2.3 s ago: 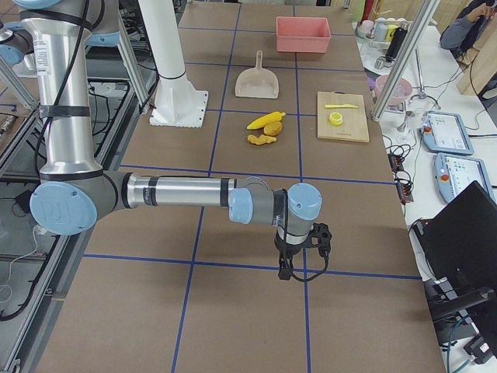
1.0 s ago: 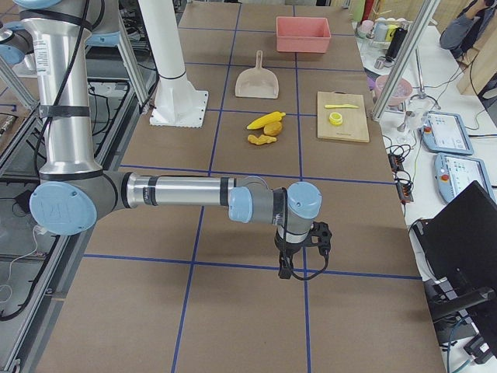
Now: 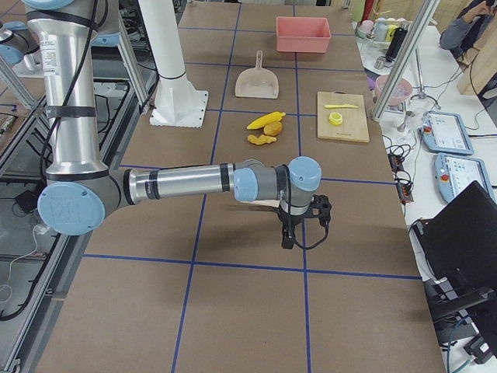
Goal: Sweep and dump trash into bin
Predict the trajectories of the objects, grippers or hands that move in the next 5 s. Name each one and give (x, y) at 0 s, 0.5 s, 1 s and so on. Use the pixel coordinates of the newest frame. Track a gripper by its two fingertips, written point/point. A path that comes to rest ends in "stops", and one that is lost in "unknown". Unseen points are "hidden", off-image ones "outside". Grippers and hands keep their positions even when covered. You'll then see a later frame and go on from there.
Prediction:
beige hand brush: (277, 204) (277, 204) (277, 204) (277, 204) (277, 204) (277, 204) (277, 204) (277, 204) (278, 204) (281, 198) (284, 192)
robot's left gripper: outside/(269, 4) outside/(270, 2) outside outside/(288, 1) (287, 17)/(278, 22) (279, 34)/(267, 41) (263, 54)/(249, 59) (265, 56)/(250, 59) (267, 63)/(252, 65) stops
robot's right gripper: (284, 220)/(285, 244) (275, 191)/(275, 212) (261, 183)/(260, 203) (250, 190)/(248, 210) (247, 192)/(246, 212) (250, 191)/(250, 211) (249, 195)/(249, 212) (248, 203)/(248, 209) (248, 200)/(248, 206) (251, 194)/(251, 200) (257, 188)/(257, 193)

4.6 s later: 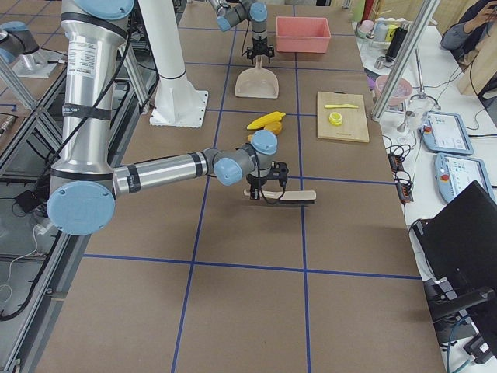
beige hand brush: (282, 197) (285, 191) (289, 185) (291, 177) (289, 163) (287, 150) (282, 143) (275, 141) (270, 141) (267, 142) (258, 141)
beige dustpan: (257, 80) (257, 80) (257, 80) (257, 80) (257, 80) (258, 79) (261, 79) (266, 79) (271, 86) (275, 92) (275, 95)
robot's left gripper: (268, 66)/(253, 68) (266, 66)/(252, 67) (266, 66)/(251, 67) (265, 67)/(250, 68) (261, 68)/(249, 69) (259, 69)/(250, 69) (262, 65)/(256, 65) (266, 66)/(261, 66) (273, 74)/(267, 74) (276, 78)/(270, 78) (276, 80)/(271, 80)
robot's right gripper: (252, 193)/(252, 199) (257, 186)/(257, 192) (258, 180)/(258, 187) (261, 171)/(261, 178) (263, 147)/(264, 154) (256, 146)/(258, 153) (251, 148)/(252, 154) (246, 139)/(246, 145) (241, 138)/(240, 144) (236, 133)/(235, 139) (227, 132)/(225, 137)

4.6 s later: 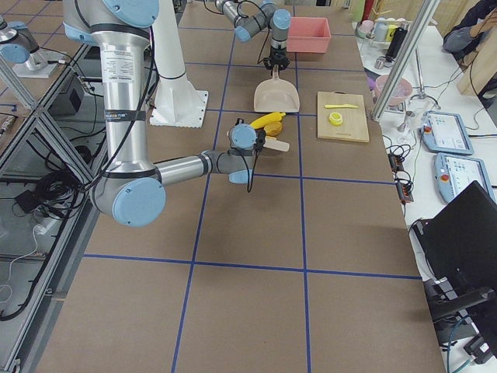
beige hand brush: (266, 142) (255, 141) (244, 139) (241, 143) (241, 141) (242, 138) (246, 129) (252, 117) (255, 106) (257, 96) (273, 100)
yellow corn cob: (266, 120) (266, 120) (266, 120) (266, 120) (265, 120) (265, 119) (264, 114) (265, 106) (267, 102) (269, 98) (270, 98)
orange-brown potato: (273, 128) (273, 128) (273, 128) (273, 128) (274, 127) (276, 126) (281, 122) (291, 118) stops
tan ginger root: (262, 140) (262, 140) (262, 140) (262, 139) (263, 137) (264, 133) (266, 125) (270, 113) (271, 110) stops
robot's right gripper: (235, 133)/(233, 138) (224, 131)/(223, 136) (215, 131)/(214, 136) (212, 135)/(212, 141) (211, 136)/(210, 142) (214, 132)/(213, 137) (218, 125)/(218, 130) (224, 113)/(224, 118) (228, 101)/(227, 106) (230, 92)/(230, 97) (243, 93)/(242, 98)

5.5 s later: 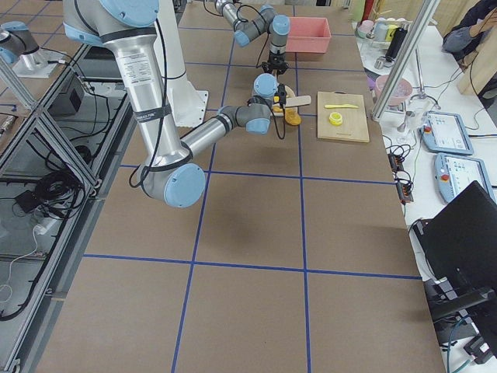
beige hand brush: (287, 103) (287, 114) (287, 123) (284, 118) (280, 114) (277, 109) (278, 107) (278, 105) (281, 104) (287, 107) (293, 110)
beige dustpan: (275, 97) (278, 96) (281, 96) (281, 96) (281, 96) (281, 96) (283, 96) (285, 96) (288, 94) (293, 91) (298, 88)
yellow corn cob: (271, 98) (274, 98) (276, 98) (276, 97) (276, 96) (277, 95) (277, 93) (278, 90) (280, 88) (284, 87) (289, 85)
orange-brown potato: (292, 117) hidden hidden hidden hidden (287, 99) (288, 97) (290, 95) (293, 93) (299, 92) (305, 90)
robot's left gripper: (275, 82)/(269, 82) (279, 79)/(273, 79) (279, 81)/(274, 81) (280, 81)/(274, 81) (280, 81)/(274, 81) (280, 81)/(274, 81) (280, 82)/(275, 82) (281, 83)/(276, 83) (283, 84)/(277, 85) (285, 84)/(279, 84) (289, 80)/(283, 81)
robot's right gripper: (255, 104)/(255, 109) (258, 123)/(260, 128) (258, 131)/(260, 137) (253, 131)/(255, 137) (251, 121)/(252, 126) (249, 111)/(250, 116) (248, 104)/(249, 109) (249, 103)/(249, 108) (255, 102)/(256, 107) (260, 106)/(260, 111) (267, 106)/(267, 112)

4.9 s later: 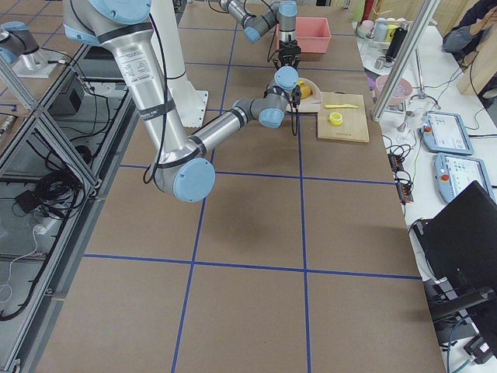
beige hand brush: (291, 109) (288, 132) (280, 160) (275, 182) (273, 198) (272, 209) (273, 209) stops
beige dustpan: (297, 89) (305, 78) (312, 65) (316, 47) (317, 24) (315, 8) (309, 3) (303, 1) (297, 1) (295, 3) (293, 5)
yellow corn cob: (287, 86) (295, 76) (301, 63) (304, 45) (304, 22) (303, 6) (298, 3) (294, 1) (291, 1) (289, 3) (287, 4)
orange-brown potato: (304, 92) (312, 79) (320, 65) (323, 46) (322, 21) (321, 5) hidden hidden hidden hidden (298, 1)
tan ginger root: hidden hidden (308, 65) (308, 53) (308, 29) (308, 15) hidden hidden hidden hidden (280, 3)
robot's left gripper: (288, 81)/(282, 81) (291, 78)/(285, 79) (298, 69)/(292, 70) (305, 42)/(299, 44) (303, 20)/(297, 22) (293, 7)/(288, 9) (281, 3)/(277, 5) outside/(273, 0) outside outside outside
robot's right gripper: (265, 105)/(265, 111) (270, 123)/(270, 129) (257, 157)/(257, 163) (233, 189)/(233, 195) (236, 206)/(236, 212) (242, 206)/(241, 212) (242, 206)/(242, 212) (245, 205)/(245, 210) stops

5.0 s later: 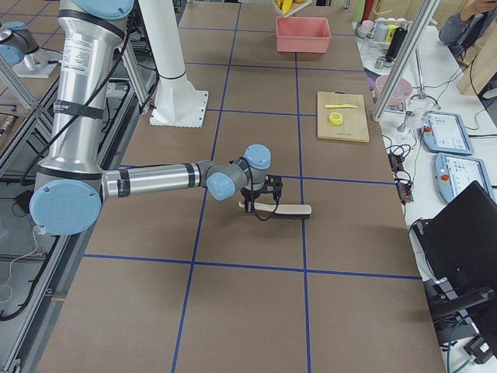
beige dustpan: (293, 5) (294, 5) (293, 5) (289, 7) (286, 9) (286, 7) (290, 2) hidden hidden hidden (290, 43)
yellow corn cob: (287, 4) (288, 4) (292, 8) (300, 19) (308, 30) (310, 34) stops
orange-brown potato: (298, 1) (300, 1) (303, 6) (310, 19) (317, 32) (320, 37) stops
tan ginger root: (280, 3) (281, 3) (283, 7) (287, 19) (291, 31) (293, 36) (293, 36) (293, 36) (293, 36) (293, 36) hidden
robot's left gripper: outside outside outside outside outside outside outside outside outside outside (288, 25)/(283, 26)
robot's right gripper: (247, 205)/(247, 211) (248, 202)/(247, 214) (250, 199)/(248, 219) (265, 203)/(266, 223) (271, 220)/(273, 243) (260, 238)/(262, 263) (260, 239)/(262, 265) (261, 238)/(263, 264) (263, 236)/(266, 261) (262, 238)/(265, 263) (260, 241)/(263, 266)

